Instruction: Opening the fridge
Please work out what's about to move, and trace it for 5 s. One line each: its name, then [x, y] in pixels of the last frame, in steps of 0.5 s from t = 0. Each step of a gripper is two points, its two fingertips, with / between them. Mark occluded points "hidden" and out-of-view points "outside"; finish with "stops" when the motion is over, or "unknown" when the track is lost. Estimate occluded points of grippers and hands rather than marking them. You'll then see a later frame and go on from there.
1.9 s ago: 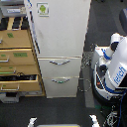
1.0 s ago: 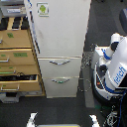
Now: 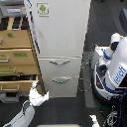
robot's right gripper: [40, 82]/[47, 90] [38, 67]/[46, 74] [37, 59]/[45, 64] [37, 52]/[46, 54] [31, 44]/[41, 45] [31, 42]/[40, 42] [31, 39]/[41, 39] [30, 38]/[39, 38] [29, 35]/[37, 35] [30, 36]/[35, 36] [32, 39]/[35, 40]

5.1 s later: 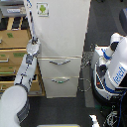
white fridge door: [59, 23] [59, 23] [57, 25] [58, 29] [58, 33] [60, 36] [65, 40] [70, 43] [78, 45] [91, 42] [107, 36]
robot's right gripper: [32, 40]/[35, 40] [32, 40]/[34, 40] [32, 43]/[34, 43] [30, 51]/[32, 52] [8, 67]/[8, 67] outside [11, 79]/[15, 83] [35, 61]/[41, 67] [58, 38]/[65, 44] [83, 32]/[91, 39] [119, 37]/outside

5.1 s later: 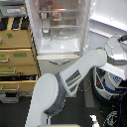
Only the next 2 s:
robot's right gripper: [124, 39]/outside [100, 49]/[107, 65] [72, 61]/[78, 72] [56, 72]/[62, 80] [44, 82]/[50, 88]

